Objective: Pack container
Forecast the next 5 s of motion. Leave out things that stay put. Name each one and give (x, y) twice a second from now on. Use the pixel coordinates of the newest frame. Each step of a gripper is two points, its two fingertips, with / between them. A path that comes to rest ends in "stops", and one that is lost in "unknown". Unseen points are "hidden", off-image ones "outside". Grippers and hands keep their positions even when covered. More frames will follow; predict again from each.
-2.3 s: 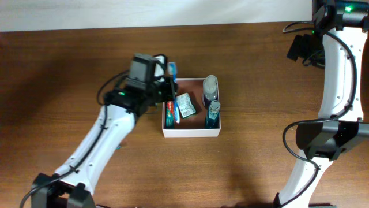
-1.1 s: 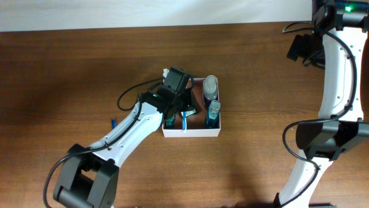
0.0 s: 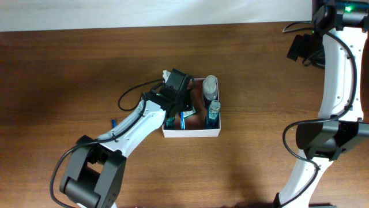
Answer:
robot's left gripper: (182, 101)/(184, 100) (183, 101)/(185, 101) (183, 99)/(187, 99) (146, 96)/(151, 95) (117, 110)/(123, 107) (115, 130)/(119, 129) (111, 135)/(117, 132) (109, 133)/(119, 129) (110, 133)/(120, 130) (113, 132)/(119, 130) (115, 132)/(121, 130)

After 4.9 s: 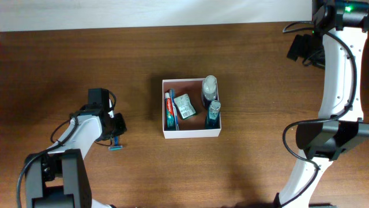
blue disposable razor: (115, 135) (116, 135) (118, 134) (119, 134) (119, 133) (120, 131) (118, 114) (138, 87) (160, 81) (177, 91) (184, 100)
robot's left gripper: (115, 132)/(120, 130) (116, 134)/(121, 132) (117, 135)/(121, 133) (117, 134)/(121, 133) (118, 133)/(120, 133) (118, 130)/(120, 129) (117, 111)/(119, 110) (138, 77)/(140, 77) (165, 79)/(167, 79) (181, 90)/(183, 90) (183, 96)/(185, 96)

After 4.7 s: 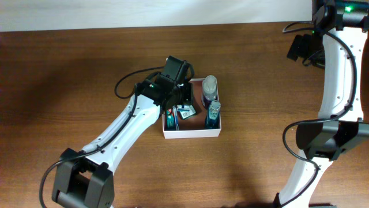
blue disposable razor: (182, 96) (184, 103) (186, 107) (191, 110) (199, 113) stops
robot's left gripper: (184, 92)/(185, 92) (185, 100)/(187, 100) (186, 103)/(188, 103) (184, 103)/(188, 103) (181, 97)/(184, 97) (135, 83)/(143, 81) (105, 90)/(131, 79) stops

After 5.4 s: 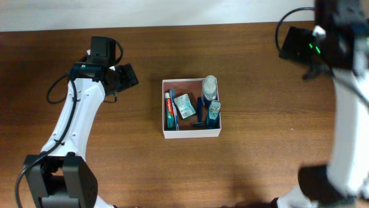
robot's right gripper: (290, 49)/(329, 59) (341, 90)/outside (353, 147)/outside (312, 120)/(349, 133) (292, 112)/(326, 117) (281, 116)/(315, 115) (277, 117)/(311, 116) (272, 118)/(304, 117) (265, 121)/(295, 122) (262, 125)/(291, 126) (262, 125)/(291, 126)

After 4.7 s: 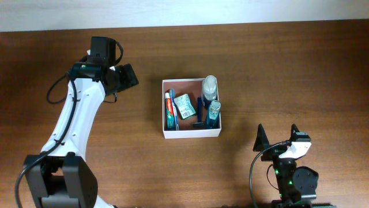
robot's left gripper: (105, 90)/(131, 79) (105, 90)/(131, 79) (105, 90)/(131, 79) (114, 87)/(141, 77) (104, 113)/(133, 103) (104, 137)/(131, 128) (102, 128)/(127, 120) (93, 129)/(120, 122) (88, 137)/(115, 128) (86, 135)/(116, 129) (86, 135)/(117, 130)

